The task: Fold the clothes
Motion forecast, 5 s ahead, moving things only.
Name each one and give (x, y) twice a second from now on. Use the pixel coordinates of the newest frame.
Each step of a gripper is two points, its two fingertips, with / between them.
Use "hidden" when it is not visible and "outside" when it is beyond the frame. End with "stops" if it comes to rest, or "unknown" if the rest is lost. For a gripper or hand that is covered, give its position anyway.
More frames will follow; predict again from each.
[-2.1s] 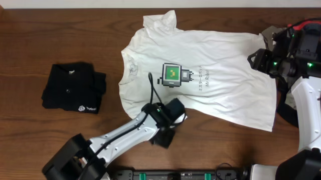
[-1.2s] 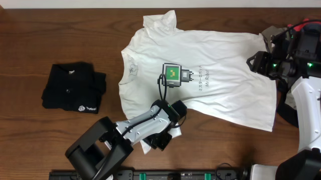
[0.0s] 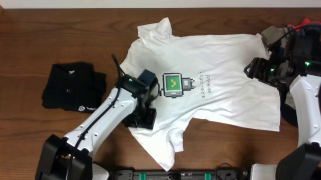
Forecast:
white t-shirt with robot print: (195, 85) (195, 85) (189, 83) (181, 79) (181, 79) (187, 78) (191, 78) (190, 78) (190, 80) stops
robot's left gripper: (139, 127)/(151, 129) (137, 109)/(138, 109) (124, 91)/(124, 91) (109, 88)/(117, 88) (117, 98)/(125, 98) (138, 122)/(145, 125) (145, 133)/(156, 139) (145, 140)/(157, 145) (148, 148)/(150, 149) (136, 153)/(137, 153) (132, 148)/(132, 148)
robot's right gripper: (245, 70)/(259, 76) (247, 84)/(249, 85) (240, 90)/(243, 91) (233, 92)/(243, 95) (237, 82)/(237, 82) (251, 74)/(253, 75) (246, 65)/(255, 70) (248, 63)/(258, 68) (248, 63)/(258, 69) (246, 66)/(257, 72) (247, 88)/(259, 95)

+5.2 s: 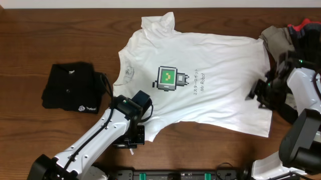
white t-shirt with robot print: (190, 82) (190, 82) (190, 82) (189, 82) (189, 83) (189, 81) (190, 74) (191, 67) stops
robot's left gripper: (131, 148)/(132, 148) (131, 147)/(132, 147) (131, 147)/(132, 147) (131, 147)/(132, 147) (129, 149)/(130, 149) (130, 137)/(131, 137) (128, 101)/(128, 101) (134, 83)/(135, 83) (126, 74)/(126, 74) (127, 65)/(128, 65) (129, 63)/(131, 63)
robot's right gripper: (247, 101)/(259, 108) (267, 115)/(279, 128) (260, 130)/(268, 141) (262, 132)/(267, 139) (263, 138)/(263, 138) (274, 121)/(274, 121) (274, 93)/(274, 93) (276, 82)/(276, 82) (271, 84)/(271, 84) (269, 85)/(269, 85) (268, 85)/(268, 85)

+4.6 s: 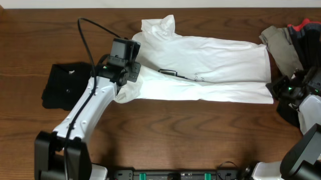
white t-shirt with robot print: (191, 66) (191, 66) (191, 66) (191, 66) (184, 68) stops
robot's left gripper: (128, 65)/(129, 65) (127, 61)/(133, 63) (111, 74)/(131, 76) (123, 95)/(133, 96) (112, 88)/(113, 88) (110, 88)/(111, 87) stops
robot's right gripper: (268, 85)/(268, 85) (268, 85)/(268, 85) (266, 89)/(266, 90) (264, 92)/(265, 93) (264, 93)/(264, 94) (262, 104)/(266, 109) (252, 95)/(257, 100) (246, 101)/(251, 106) (250, 92)/(250, 92) (255, 76)/(255, 77) (253, 95)/(257, 103)

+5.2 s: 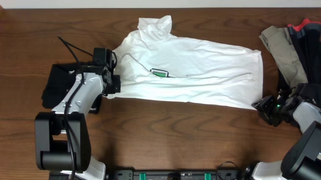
robot's left gripper: (109, 88)/(112, 88) (110, 88)/(111, 88) (109, 90)/(110, 90) (101, 94)/(113, 95) (110, 73)/(119, 73) (133, 80)/(140, 81) (139, 80)/(143, 80) (142, 82)/(143, 82) (138, 85)/(147, 84) (143, 83)/(143, 83) (145, 74)/(145, 74)
robot's right gripper: (254, 105)/(259, 113) (260, 105)/(260, 105) (267, 108)/(267, 108) (269, 106)/(276, 114) (267, 83)/(273, 90) (252, 82)/(259, 88) stops

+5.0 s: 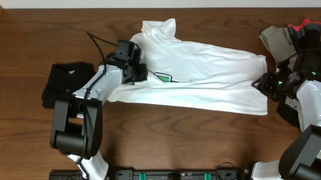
robot's left gripper: (145, 74)/(145, 74) (147, 62)/(147, 62) (140, 63)/(151, 62) (119, 35)/(134, 36) (121, 40)/(135, 42) (120, 43)/(134, 44) (120, 43)/(134, 44) (119, 42)/(133, 44) (119, 44)/(133, 45) (119, 45)/(133, 46) (123, 39)/(138, 42)
robot's right gripper: (253, 84)/(260, 90) (253, 84)/(261, 90) (252, 86)/(260, 92) (240, 70)/(253, 75) (242, 48)/(256, 53) (254, 52)/(267, 58) (256, 56)/(261, 59) (259, 55)/(259, 55) (263, 66)/(263, 67) (264, 84)/(265, 84) (260, 80)/(265, 82)

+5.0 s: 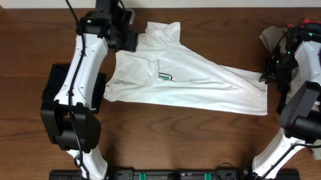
robot's left gripper: (123, 39)/(138, 42) (141, 30)/(155, 34) (145, 25)/(158, 26) (150, 31)/(159, 31) (154, 31)/(154, 31) (149, 27)/(150, 27) (142, 29)/(143, 29) (135, 42)/(145, 43) (143, 49)/(155, 50) (148, 51)/(149, 51) (145, 46)/(146, 46)
robot's right gripper: (260, 80)/(265, 82) (246, 76)/(253, 80) (245, 76)/(251, 80) stops

